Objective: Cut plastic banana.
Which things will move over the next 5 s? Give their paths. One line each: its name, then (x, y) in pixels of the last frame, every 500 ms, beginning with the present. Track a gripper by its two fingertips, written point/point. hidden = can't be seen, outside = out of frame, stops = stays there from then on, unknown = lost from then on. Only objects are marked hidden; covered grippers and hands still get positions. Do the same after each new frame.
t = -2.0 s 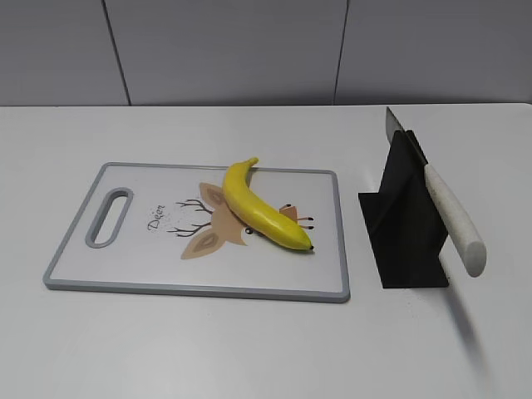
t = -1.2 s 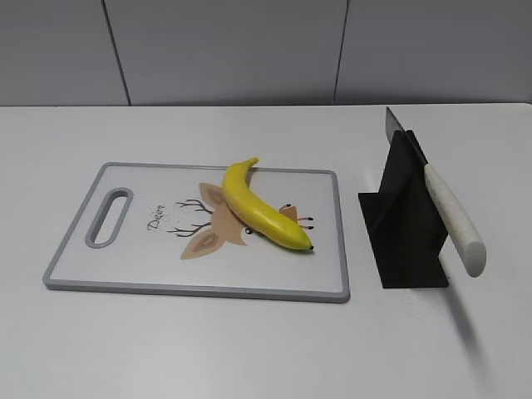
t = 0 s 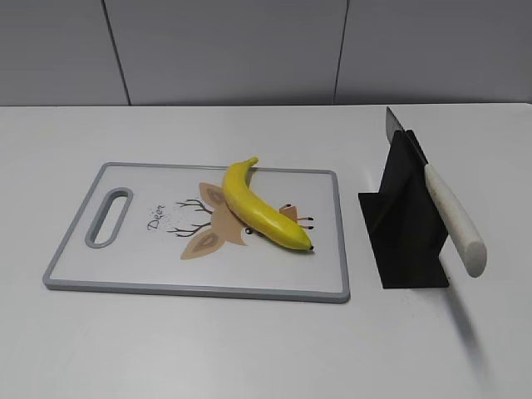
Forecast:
white-handled knife: (435, 185) (435, 185) (435, 185) (435, 185) (435, 185) (435, 185) (435, 185) (437, 185) (446, 172) (460, 130) (440, 97)
robot's right gripper: outside outside outside (475, 184)/(530, 173) (423, 227)/(475, 218) (425, 241)/(475, 233) (427, 240)/(469, 234) (437, 252)/(461, 248) (449, 227)/(468, 225) (479, 164)/(499, 161) (450, 130)/(465, 121)

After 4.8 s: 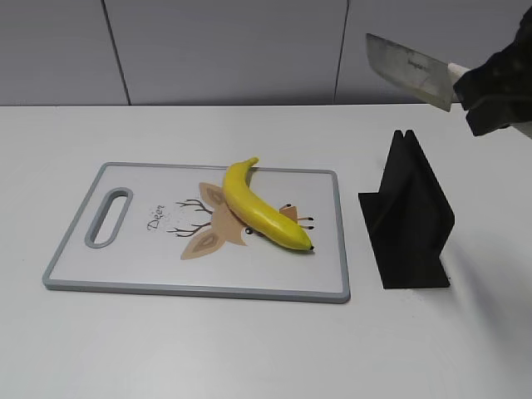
white-handled knife: (460, 94) (400, 104) (354, 110) (324, 112) (294, 114) (281, 120) (276, 128) (272, 136) (273, 172) (276, 178) (279, 139)
robot's left gripper: outside outside outside outside (116, 89)/(125, 129) (179, 129)/(181, 153) (175, 143)/(175, 144) (175, 145)/(175, 146) (188, 189)/(189, 190) (200, 198)/(200, 199) (190, 153)/(190, 153)
robot's right gripper: (475, 128)/(494, 123) (417, 119)/(428, 108) (384, 130)/(388, 120) (355, 121)/(354, 111) (336, 123)/(335, 114) (334, 121)/(332, 111) (329, 132)/(328, 123) (335, 154)/(336, 143) (337, 187)/(338, 176) (340, 194)/(342, 182) (343, 149)/(345, 136)

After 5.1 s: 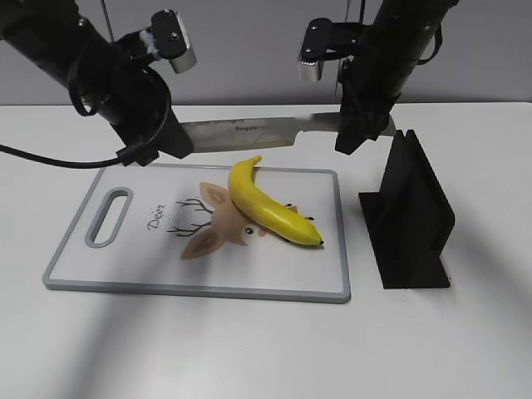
white-handled knife: (279, 131) (285, 126) (315, 121) (350, 59) (392, 39) (440, 100) (454, 137) (453, 140) (454, 141) (451, 157) (445, 177)
robot's left gripper: (190, 152)/(190, 153) (180, 120)/(195, 156) (129, 58)/(160, 90) (35, 33)/(79, 55) outside outside outside outside stops
robot's right gripper: (343, 149)/(346, 136) (350, 150)/(352, 138) (360, 131)/(362, 122) (372, 86)/(381, 79) (407, 57)/(423, 54) (452, 145)/(471, 144) (456, 181)/(474, 180) (453, 176)/(471, 176) (453, 175)/(471, 176) (453, 196)/(472, 196) (443, 208)/(461, 208)

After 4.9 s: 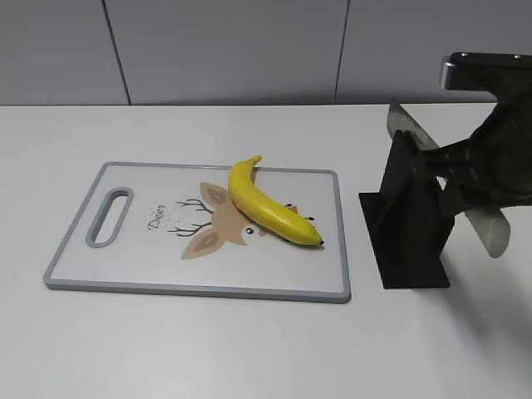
white-handled knife: (446, 175) (439, 183) (436, 189) stops
robot's right gripper: (446, 210)/(464, 211) (439, 222)/(457, 223) (420, 227)/(476, 228) (461, 242)/(517, 226) outside outside outside stops

